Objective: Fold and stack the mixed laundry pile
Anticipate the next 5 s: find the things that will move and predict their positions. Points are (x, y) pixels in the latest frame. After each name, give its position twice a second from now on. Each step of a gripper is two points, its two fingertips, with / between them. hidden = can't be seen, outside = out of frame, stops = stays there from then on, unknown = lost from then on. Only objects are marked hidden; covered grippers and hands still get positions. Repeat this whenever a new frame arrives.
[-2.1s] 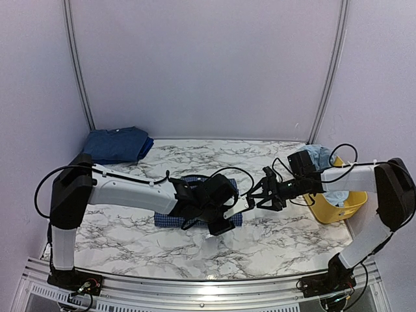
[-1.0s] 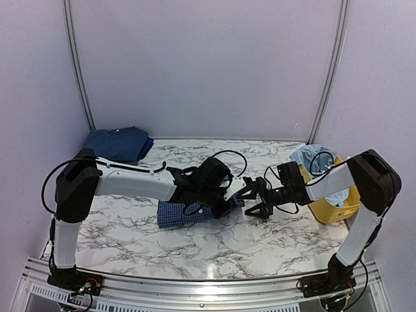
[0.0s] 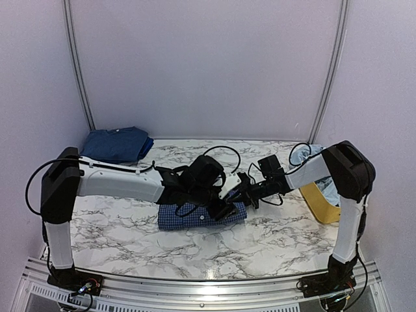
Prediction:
blue checked shirt: (202, 205) (226, 204) (273, 189) (271, 185) (242, 187) (259, 184) (268, 187) (210, 206) (197, 210) (199, 214) (190, 220)
robot's left gripper: (228, 197)/(237, 212) (183, 168)/(205, 179) (147, 177)/(169, 187) (129, 181)/(151, 191) (118, 181)/(141, 187) (120, 184)/(143, 190) (116, 183)/(140, 190) (104, 179)/(127, 182) (124, 192)/(145, 194) (166, 217)/(176, 216) (158, 205)/(167, 203)
robot's right gripper: (228, 201)/(228, 201) (251, 200)/(251, 200) (298, 166)/(298, 166) (256, 168)/(256, 168) (205, 203)/(206, 203) (272, 174)/(272, 174) (253, 157)/(253, 157) (176, 216)/(179, 216) (176, 172)/(190, 176) (208, 206)/(216, 207) (205, 209)/(213, 209)

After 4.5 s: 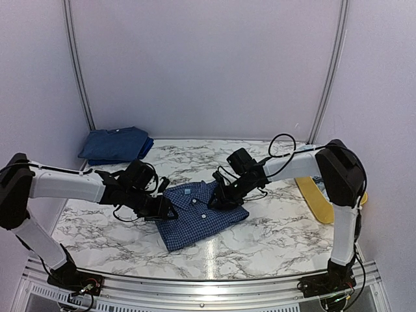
blue checked shirt: (199, 214) (190, 221) (186, 224) (186, 224) (186, 224) (186, 224) (185, 220) (183, 213) (185, 211) (189, 209) (196, 203)
robot's left gripper: (167, 217)/(177, 217) (156, 201)/(166, 199) (149, 201)/(158, 199) (148, 201)/(155, 199) (143, 199)/(150, 198) (148, 202)/(154, 200) (146, 198)/(146, 198) (143, 198)/(148, 196) (148, 187)/(160, 182) (155, 213)/(167, 206) (127, 183)/(141, 170)
robot's right gripper: (208, 207)/(215, 208) (208, 203)/(216, 204) (223, 210)/(234, 211) (223, 206)/(226, 206) (224, 205)/(224, 205) (224, 205)/(224, 205) (225, 197)/(225, 197) (218, 194)/(226, 194) (194, 183)/(205, 185) (204, 217)/(210, 222) (177, 195)/(186, 191)

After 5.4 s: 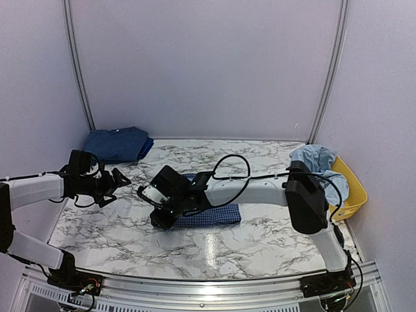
blue checked shirt: (196, 203) (196, 201) (196, 198) (194, 199) (192, 200) (189, 199) (195, 194) (187, 178) (177, 154) (156, 136) (150, 131)
robot's left gripper: (116, 197)/(130, 182) (114, 200)/(128, 184) (122, 206)/(133, 188) (138, 196)/(147, 176) (154, 201)/(162, 185) (157, 201)/(162, 193) (167, 189)/(167, 189) (160, 164)/(160, 164) (156, 133)/(156, 133) (141, 116)/(141, 116) (136, 112)/(136, 112)
robot's right gripper: (154, 223)/(161, 215) (163, 223)/(163, 222) (161, 197)/(161, 197) (157, 199)/(157, 199) (153, 193)/(153, 193) (184, 200)/(192, 196) (221, 205)/(229, 204) (244, 195)/(252, 194) (249, 198)/(258, 196) (243, 190)/(252, 189) (242, 190)/(251, 189)

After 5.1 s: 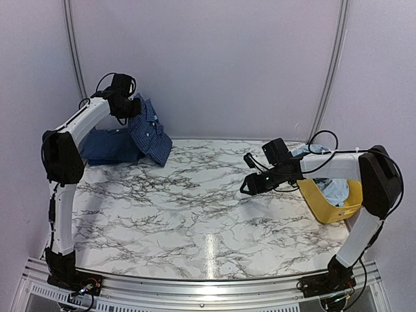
blue checked shirt: (149, 131) (139, 128) (129, 125) (118, 135) (117, 137) stops
light blue printed T-shirt: (322, 174) (322, 174) (322, 174) (322, 174) (322, 174) (322, 174) (322, 174) (322, 174) (313, 166) (287, 140) (260, 115)
robot's left gripper: (135, 112)/(135, 112) (125, 104)/(125, 104) (109, 108)/(110, 108) (93, 127)/(93, 127) (83, 139)/(93, 137) (71, 125)/(90, 121) (93, 100)/(115, 93) (139, 124)/(161, 124) (150, 140)/(172, 141) (149, 142)/(171, 144) (142, 129)/(165, 128)
robot's right gripper: (241, 190)/(250, 188) (239, 189)/(248, 187) (239, 186)/(247, 184) (236, 180)/(245, 178) (238, 173)/(248, 171) (256, 148)/(276, 147) (287, 113)/(308, 115) (325, 138)/(344, 149) (324, 164)/(342, 174) (334, 181)/(335, 181) (320, 64)/(320, 65)

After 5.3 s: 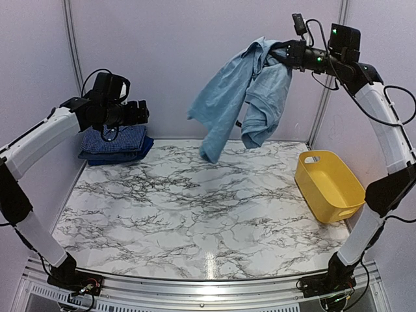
light blue printed T-shirt: (241, 97) (227, 178) (228, 210) (209, 204) (193, 201) (193, 200) (194, 184) (199, 154) (206, 171) (205, 195) (205, 195)
robot's left gripper: (123, 118)/(148, 114) (122, 153)/(146, 152) (174, 214)/(191, 224) (152, 202)/(152, 202) (125, 185)/(141, 186) (133, 230)/(152, 232) (142, 181)/(142, 181) (125, 80)/(125, 80) (121, 193)/(123, 192) (115, 201)/(129, 196) (116, 201)/(132, 196)
robot's right gripper: (268, 50)/(268, 51) (263, 144)/(279, 148) (258, 194)/(272, 193) (252, 208)/(261, 206) (245, 202)/(255, 201) (232, 215)/(245, 210) (243, 181)/(243, 181) (277, 91)/(277, 91) (265, 191)/(278, 188) (249, 185)/(260, 184) (226, 166)/(236, 165)

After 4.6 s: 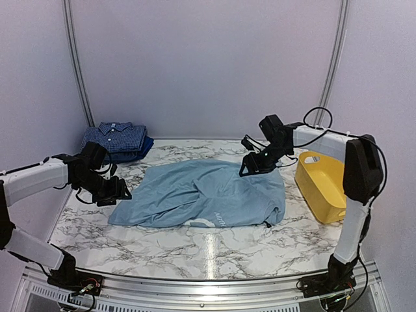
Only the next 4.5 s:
light blue printed T-shirt: (205, 195) (205, 195) (205, 195) (205, 194) (205, 194) (211, 192) (208, 152) (205, 116) (206, 99) (207, 87)
robot's left gripper: (116, 202)/(131, 197) (116, 200)/(132, 195) (116, 200)/(133, 195) (109, 215)/(126, 207) (105, 224)/(117, 218) (112, 216)/(112, 216) (108, 111)/(108, 111) (80, 49)/(80, 49) (119, 61)/(119, 61) (116, 36)/(116, 36)
robot's right gripper: (241, 175)/(252, 174) (227, 171)/(238, 170) (230, 179)/(238, 179) (236, 162)/(236, 162) (250, 184)/(250, 184) (253, 179)/(253, 179) (281, 90)/(281, 90) (314, 37)/(314, 37) (277, 59)/(277, 59) (300, 18)/(300, 18)

